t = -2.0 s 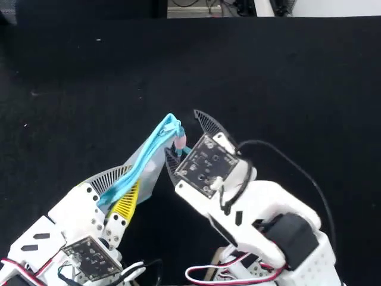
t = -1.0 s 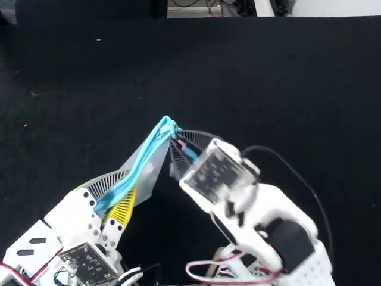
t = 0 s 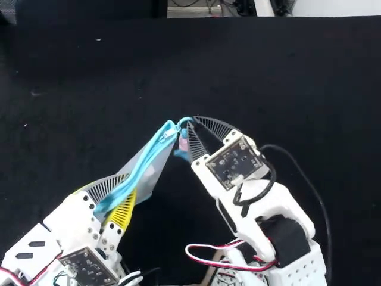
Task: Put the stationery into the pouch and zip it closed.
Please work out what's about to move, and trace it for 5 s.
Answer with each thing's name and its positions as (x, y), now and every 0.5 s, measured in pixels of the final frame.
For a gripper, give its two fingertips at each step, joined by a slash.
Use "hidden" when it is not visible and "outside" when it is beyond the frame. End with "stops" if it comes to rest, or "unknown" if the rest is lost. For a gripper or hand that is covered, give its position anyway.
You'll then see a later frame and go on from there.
translucent pouch with blue zipper: (139, 169) (139, 169) (138, 169) (143, 175) (150, 182) (152, 183) (153, 184) (154, 184) (156, 186) (159, 185) (161, 185)
left gripper: (133, 173)/(138, 181) (132, 173)/(138, 181) (132, 174)/(137, 181) (139, 179)/(143, 186) (147, 186)/(151, 193) (149, 189)/(153, 197) (150, 190)/(154, 198) (150, 190)/(154, 198) (153, 191)/(156, 198) stops
right gripper: (188, 121)/(193, 117) (181, 129)/(190, 119) (178, 134)/(194, 116) (179, 143)/(196, 115) (183, 152)/(198, 116) (190, 155)/(202, 118) (190, 156)/(200, 123) (184, 153)/(193, 127) (188, 149)/(193, 142) (197, 149)/(202, 142) (206, 149)/(211, 143)

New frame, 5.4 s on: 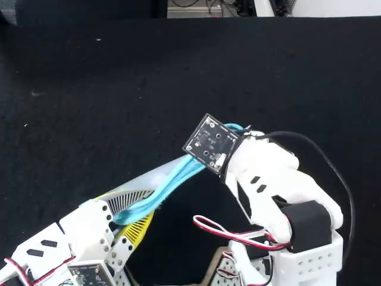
translucent pouch with blue zipper: (163, 184) (150, 162) (79, 98) (94, 95) (117, 93) (114, 76) (120, 76) (131, 89) (142, 103) (149, 104) (152, 98)
left gripper: (154, 191)/(158, 198) (141, 163)/(148, 171) (77, 105)/(88, 108) (96, 96)/(105, 99) (117, 88)/(125, 91) (119, 56)/(127, 60) (129, 55)/(140, 58) (145, 74)/(161, 76) (161, 94)/(182, 94) (145, 117)/(164, 117) (106, 142)/(121, 143)
right gripper: (213, 148)/(218, 143) (228, 141)/(257, 120) (235, 133)/(260, 121) (228, 152)/(244, 147) (228, 154)/(241, 151) (228, 154)/(241, 151) (228, 154)/(241, 151) (228, 154)/(241, 151) (228, 154)/(241, 151) (225, 159)/(238, 155) (221, 166)/(233, 162)

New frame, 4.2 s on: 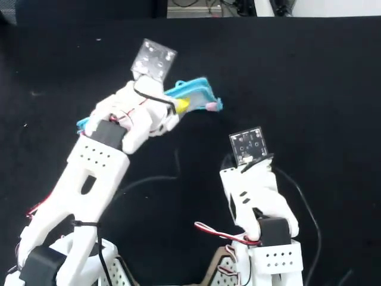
translucent pouch with blue zipper: (146, 108) (150, 102) (154, 95) (156, 92) stops
left gripper: (168, 101)/(190, 101) (129, 127)/(147, 127) (90, 153)/(103, 153) (66, 172)/(77, 173) (65, 181)/(74, 181) (63, 182)/(72, 181) (67, 181)/(76, 181) (72, 181)/(80, 181) (75, 181)/(84, 181) stops
right gripper: (228, 154)/(241, 151) (224, 162)/(236, 158) (219, 169)/(231, 165) (215, 176)/(227, 171) (213, 181)/(224, 176) (213, 182)/(225, 177) (215, 185)/(226, 180) (217, 188)/(227, 183) (218, 191)/(229, 186) (220, 190)/(230, 186) (221, 190)/(232, 185)

